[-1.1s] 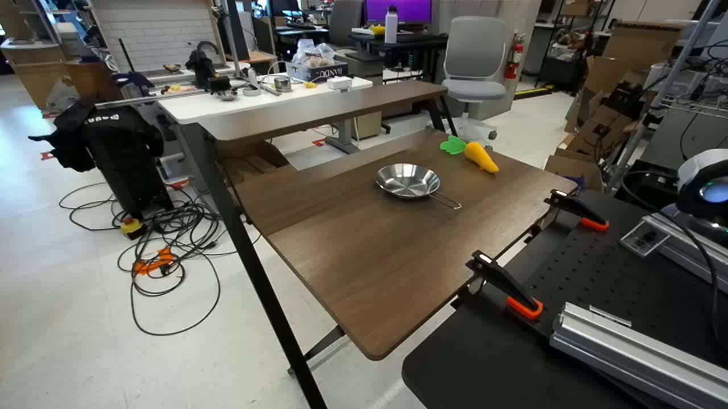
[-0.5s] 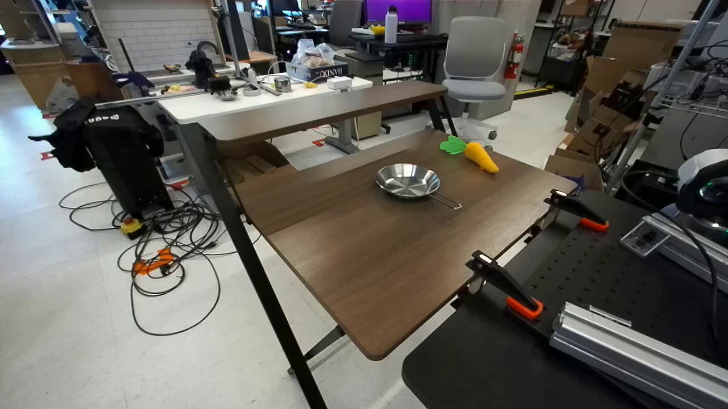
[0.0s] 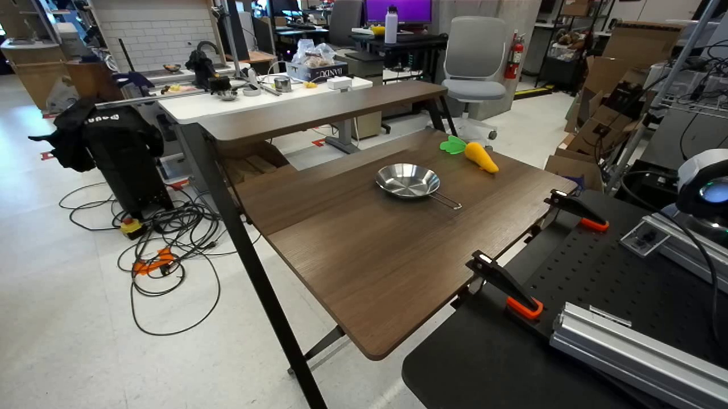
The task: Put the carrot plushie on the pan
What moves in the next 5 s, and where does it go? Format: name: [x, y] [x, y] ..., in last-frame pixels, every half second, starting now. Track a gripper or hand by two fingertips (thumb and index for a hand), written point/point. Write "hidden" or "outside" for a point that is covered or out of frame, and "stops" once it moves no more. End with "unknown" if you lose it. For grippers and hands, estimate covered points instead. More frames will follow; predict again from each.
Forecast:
orange carrot plushie with green leaves: [471, 153] [471, 153] [471, 153] [471, 153] [471, 153] [471, 153] [472, 153] [477, 149] [470, 143] [448, 135] [430, 140]
human hand: outside outside outside outside outside [712, 63]/[692, 69] [711, 78]/[692, 93] [713, 82]/[693, 93] outside outside outside
gripper: outside [594, 48]/[564, 55] [559, 91]/[528, 101] [531, 122]/[500, 129] [503, 133]/[473, 140] [500, 135]/[470, 141] [504, 145]/[476, 151] [493, 157]/[481, 160] [481, 153]/[478, 153] [457, 145]/[454, 146] [439, 149]/[435, 150]

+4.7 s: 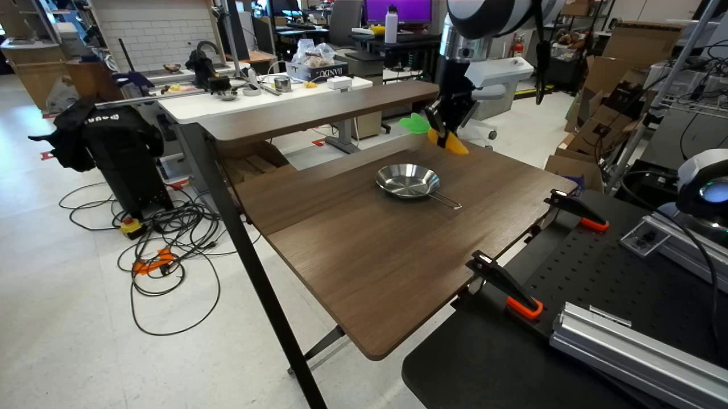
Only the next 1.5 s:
orange carrot plushie with green leaves: [436, 133] [425, 147] [419, 161] [413, 174]
gripper: [446, 144]/[443, 146] [435, 156]/[432, 157] [436, 160]/[424, 165] [442, 151]/[417, 162]

